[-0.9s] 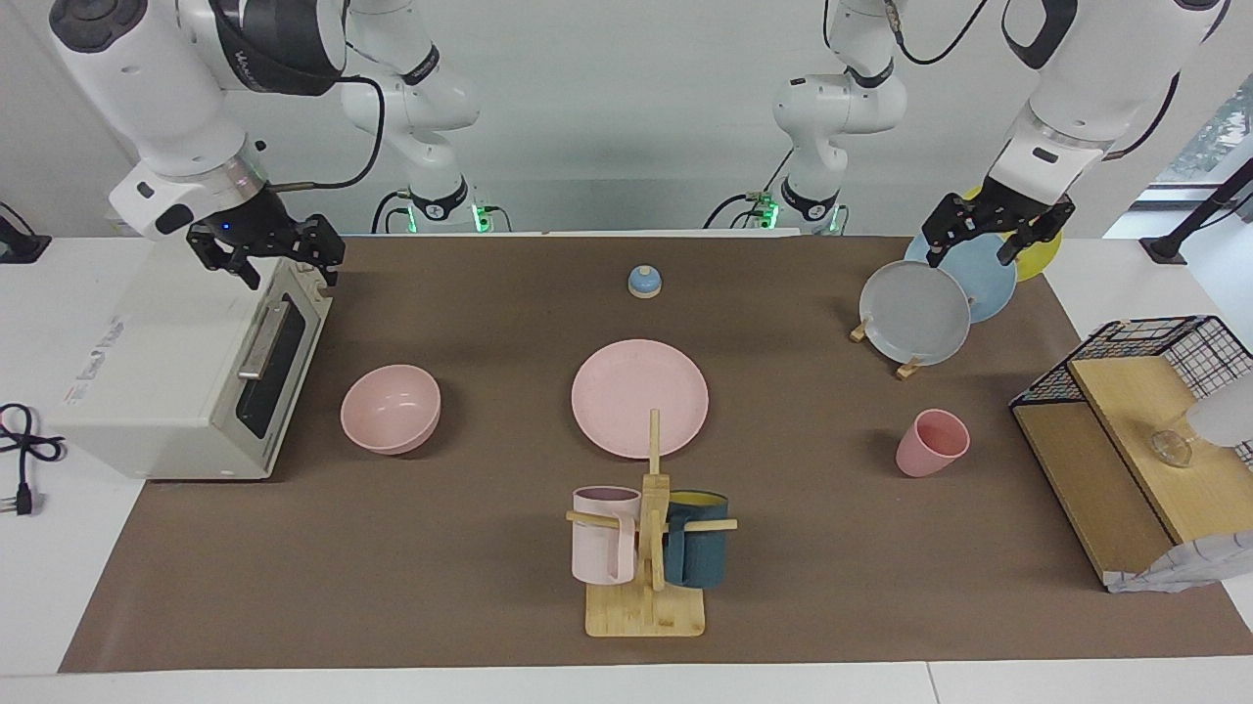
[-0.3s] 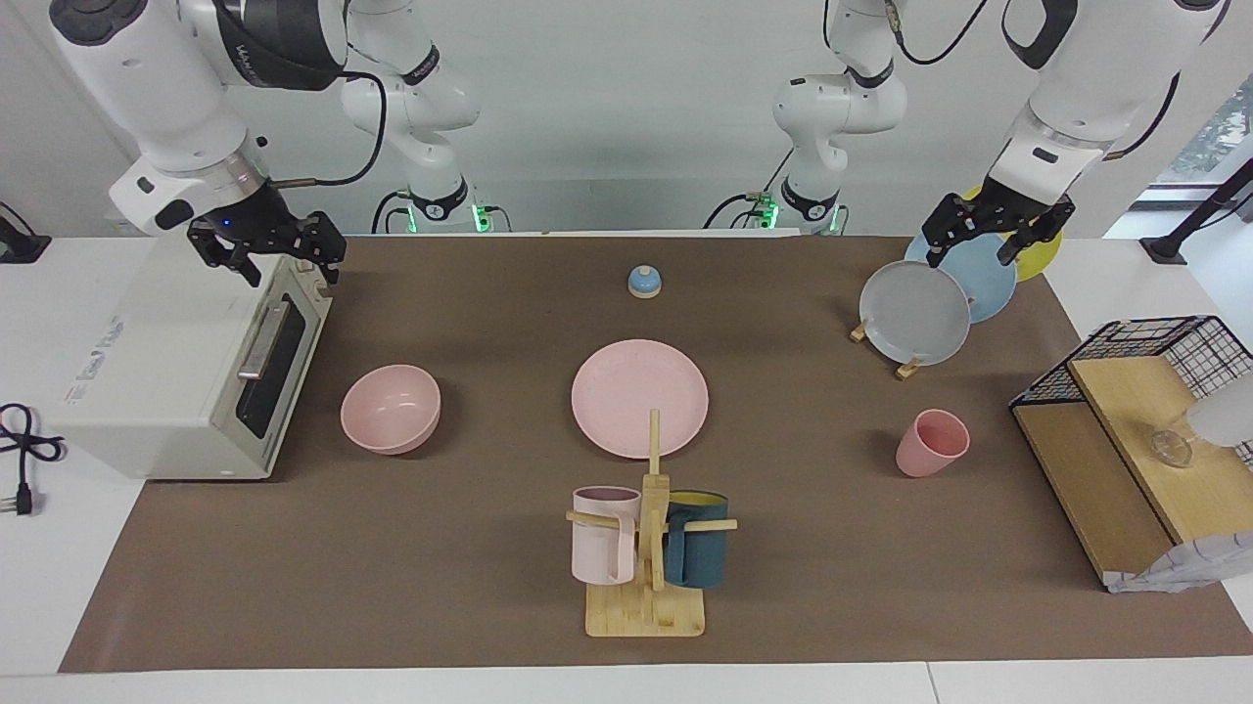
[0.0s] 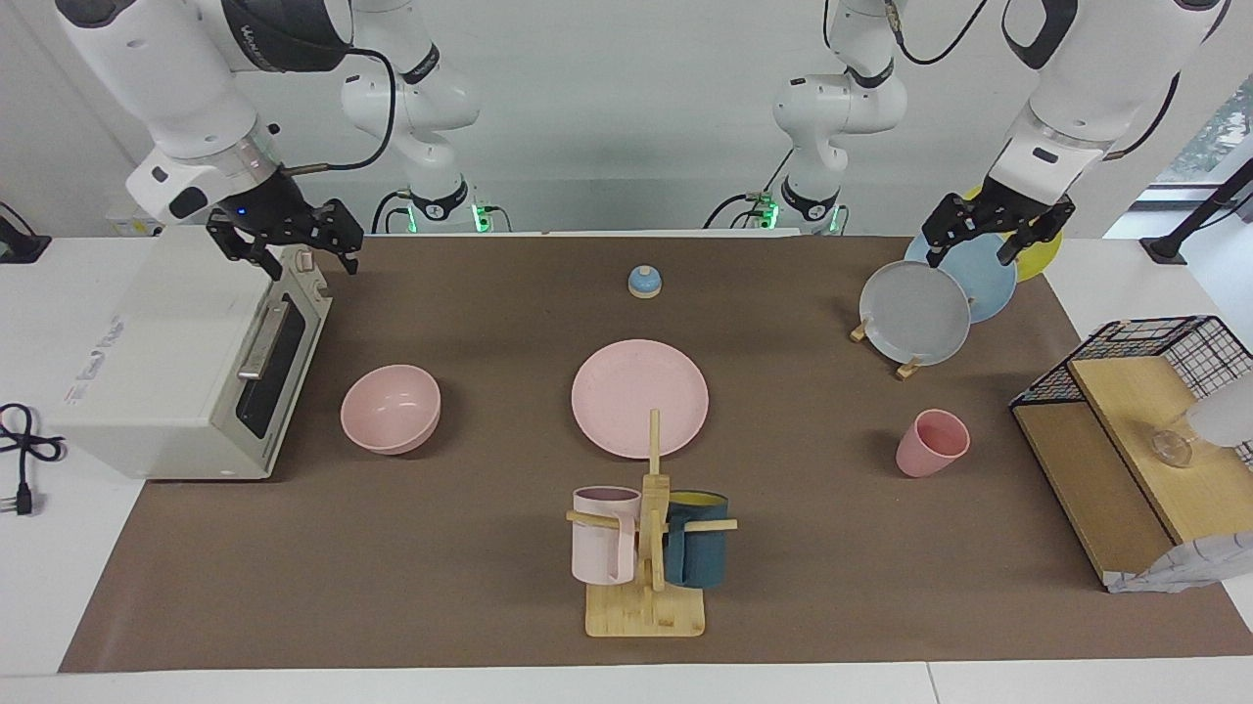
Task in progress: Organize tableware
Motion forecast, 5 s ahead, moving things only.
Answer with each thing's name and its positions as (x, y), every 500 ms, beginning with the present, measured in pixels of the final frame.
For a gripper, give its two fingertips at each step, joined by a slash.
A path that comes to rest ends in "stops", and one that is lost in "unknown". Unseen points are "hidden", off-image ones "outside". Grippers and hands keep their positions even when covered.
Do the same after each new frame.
pink bowl: (390, 409) (390, 409) (390, 409) (390, 409) (396, 405) (433, 387) (515, 358) (610, 354) (643, 369) stops
robot's left gripper: (934, 265)/(1000, 262) (934, 265)/(1000, 262) (932, 265)/(998, 262) (931, 265)/(997, 262) (931, 265)/(997, 262) (932, 265)/(997, 263) (933, 331)/(996, 327) (918, 432)/(975, 426) (900, 444)/(955, 437) (894, 447)/(922, 445) (916, 447)/(918, 447)
robot's right gripper: (274, 275)/(344, 271) (428, 363)/(490, 356) (417, 404)/(474, 398) (414, 406)/(462, 400) (434, 407)/(440, 406) (452, 395)/(455, 395) (593, 349)/(596, 349) (689, 367)/(692, 367) (680, 378)/(683, 378) (671, 382)/(678, 382) (659, 378)/(684, 379)

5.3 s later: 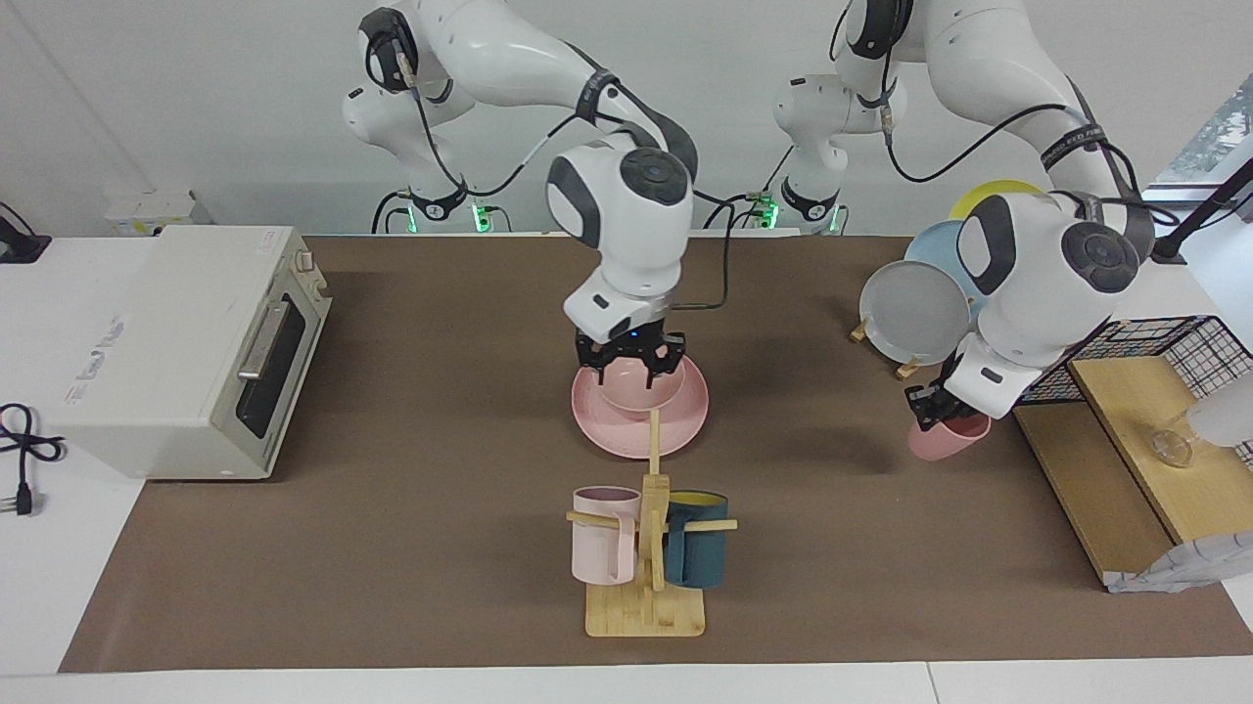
pink handleless cup: (948, 426) (801, 346) (670, 330) (645, 350) (640, 364) stops
robot's left gripper: (920, 421)/(923, 420) (779, 348)/(782, 347) (633, 336)/(635, 335) (618, 363)/(621, 362) (615, 378)/(617, 377) (615, 386)/(651, 371) (780, 326)/(837, 305) (935, 276)/(997, 267) (916, 265)/(978, 259) (923, 260)/(985, 254) (922, 248)/(986, 243)
robot's right gripper: (600, 382)/(643, 386) (387, 306)/(458, 309) (314, 295)/(383, 298) (301, 293)/(369, 295) (287, 293)/(355, 295) (279, 293)/(347, 295) (271, 294)/(340, 296) (262, 299)/(332, 301) (245, 298)/(315, 301) stops

